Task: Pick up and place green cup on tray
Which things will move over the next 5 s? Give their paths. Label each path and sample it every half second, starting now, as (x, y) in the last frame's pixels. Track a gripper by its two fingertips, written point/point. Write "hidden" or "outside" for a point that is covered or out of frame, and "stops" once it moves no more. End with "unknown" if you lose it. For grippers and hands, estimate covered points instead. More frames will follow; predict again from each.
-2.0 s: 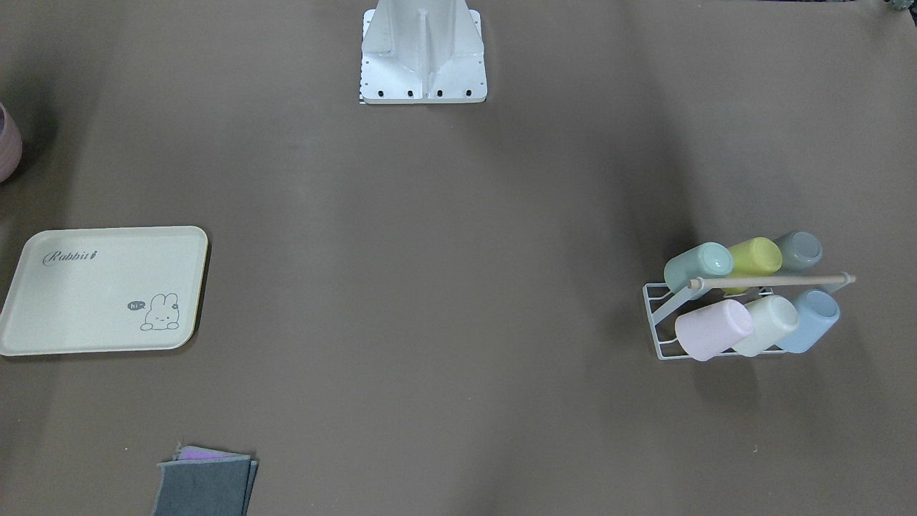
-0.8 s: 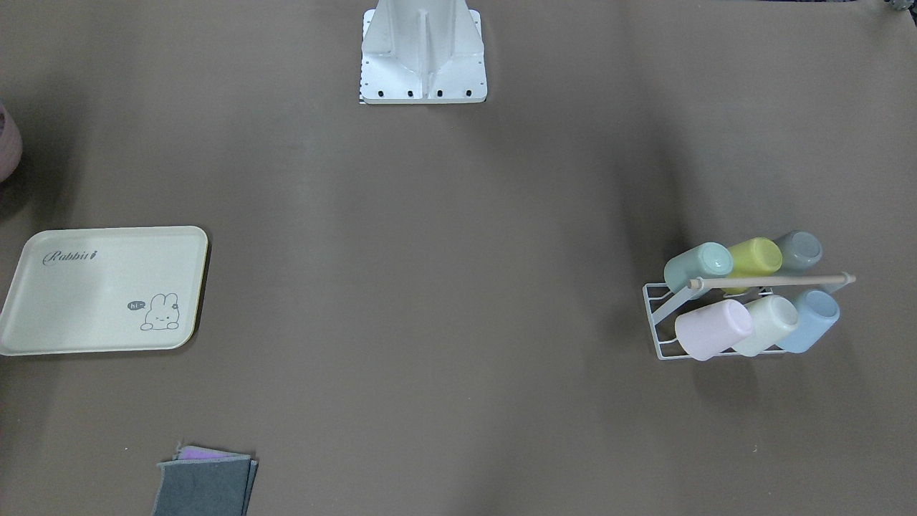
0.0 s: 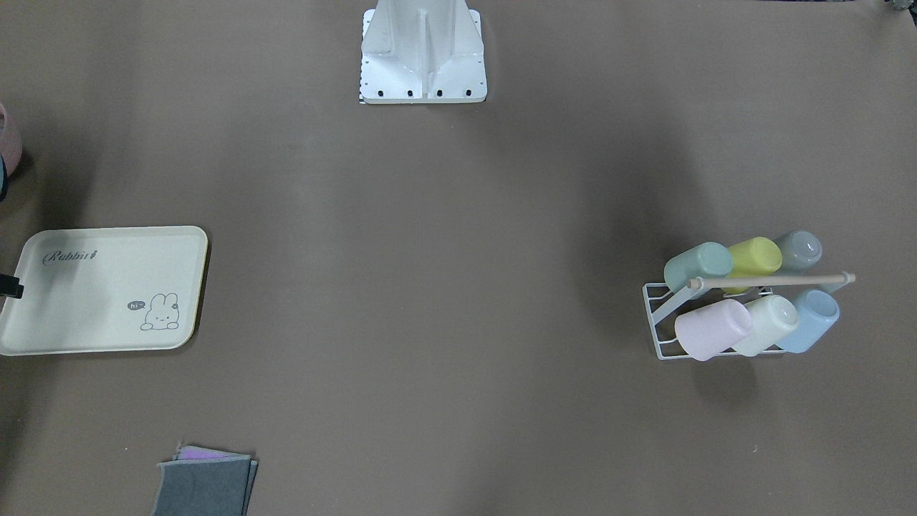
white rabbit tray: (105, 290) (105, 290) (105, 290) (105, 290) (105, 290) (104, 291) (104, 293) (104, 296) (106, 298) (142, 284) (185, 268)
robot's left gripper: outside outside/(871, 170) (822, 173)/(751, 145) (696, 176)/(657, 143) (654, 181)/(648, 158) (671, 201)/(691, 184) (670, 225)/(706, 204) (663, 236)/(701, 216) (664, 240)/(703, 219) (669, 245)/(708, 224) (672, 264)/(712, 243)
robot's right gripper: (15, 289)/outside (24, 287)/outside (18, 285)/outside (16, 285)/outside (12, 284)/outside (14, 284)/outside (14, 283)/(4, 283) (13, 284)/(9, 284) (6, 284)/(2, 283) outside (23, 261)/(20, 261)

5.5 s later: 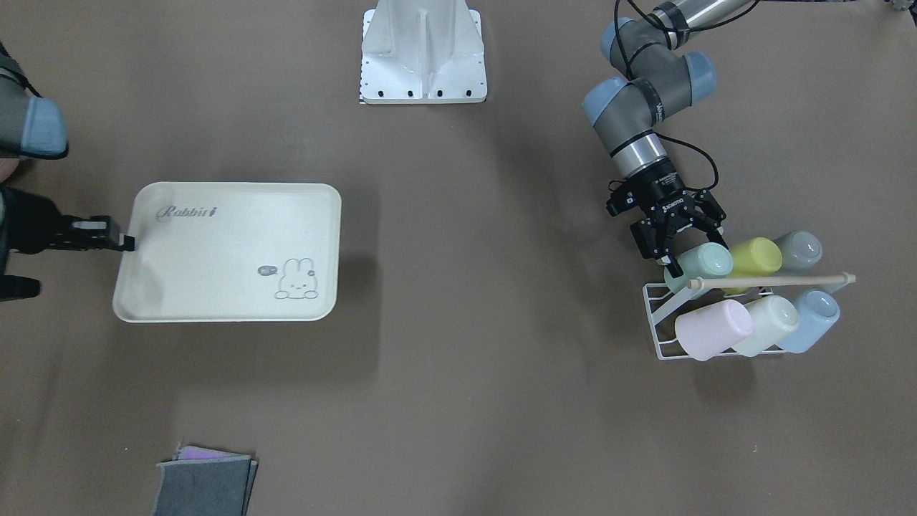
white rabbit tray: (228, 251) (336, 238) (392, 234) (436, 230) (455, 228) (462, 229) stops
green cup: (698, 268) (702, 268) (707, 260) (719, 244) (753, 204) (717, 212) (661, 219) (570, 222) (480, 225) (458, 218) (451, 214)
robot's left gripper: (682, 275)/(723, 253) (686, 279)/(725, 258) (683, 278)/(717, 263) (709, 252)/(746, 239) (741, 205)/(781, 198) (726, 196)/(752, 204) (661, 221)/(657, 231) (575, 232)/(551, 226) (486, 243)/(464, 227) (469, 233)/(448, 213) (459, 227)/(438, 203)
robot's right gripper: (137, 241)/(134, 241) (254, 233)/(251, 233) (318, 223)/(316, 223) (351, 224)/(349, 224) (372, 219)/(369, 219) (386, 215)/(382, 216) (385, 222)/(349, 229) (287, 245)/(239, 262) (171, 269)/(118, 293) (46, 287)/outside outside

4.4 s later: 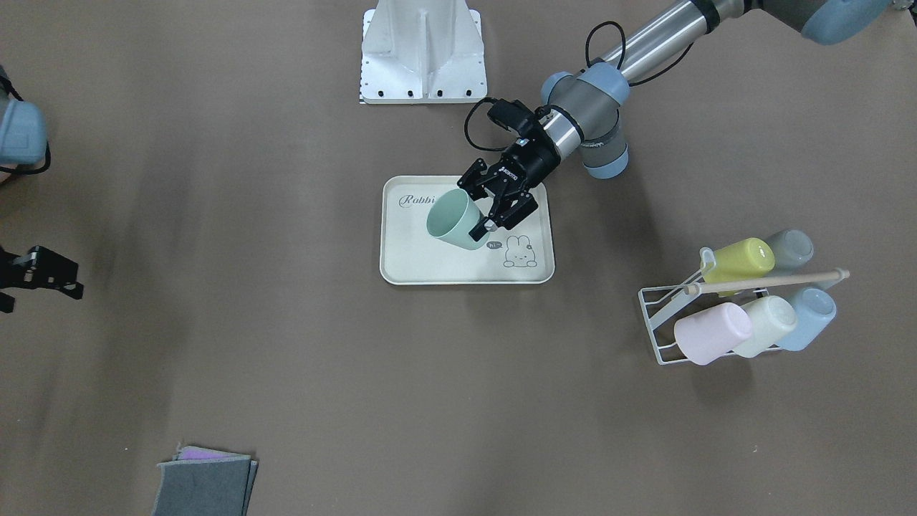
green cup: (460, 219) (452, 214) (449, 214) (445, 214) (445, 219) (443, 221) (439, 216) stops
robot's left gripper: (472, 236)/(450, 217) (461, 228)/(441, 205) (460, 230)/(440, 205) (459, 230)/(438, 204) (460, 236)/(439, 210) (456, 238)/(435, 212) (451, 233)/(430, 206) (452, 230)/(431, 203) (453, 230)/(431, 201) stops
robot's right gripper: (83, 288)/(19, 301) outside outside outside outside outside stops

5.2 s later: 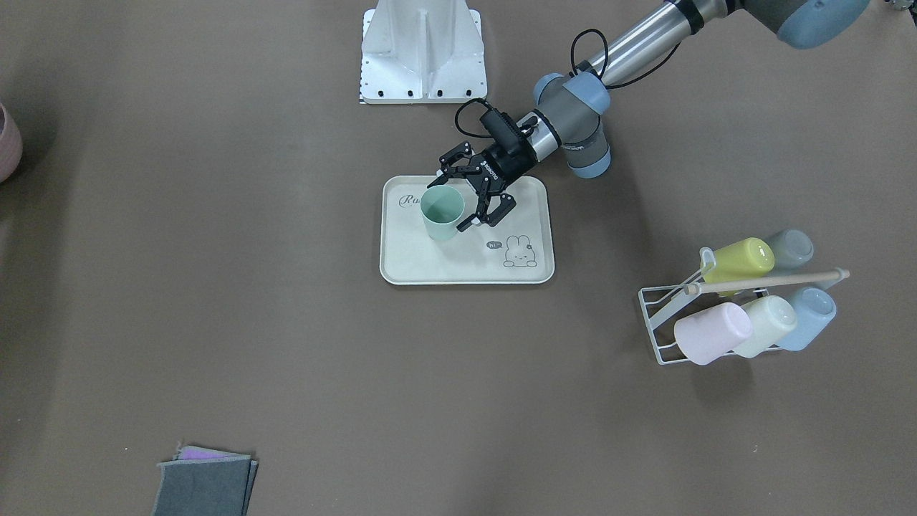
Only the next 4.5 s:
robot's left gripper: (457, 228)/(430, 192) (452, 223)/(423, 186) (457, 229)/(420, 191) (522, 271)/(466, 239) (775, 337)/(683, 318) outside outside outside outside outside

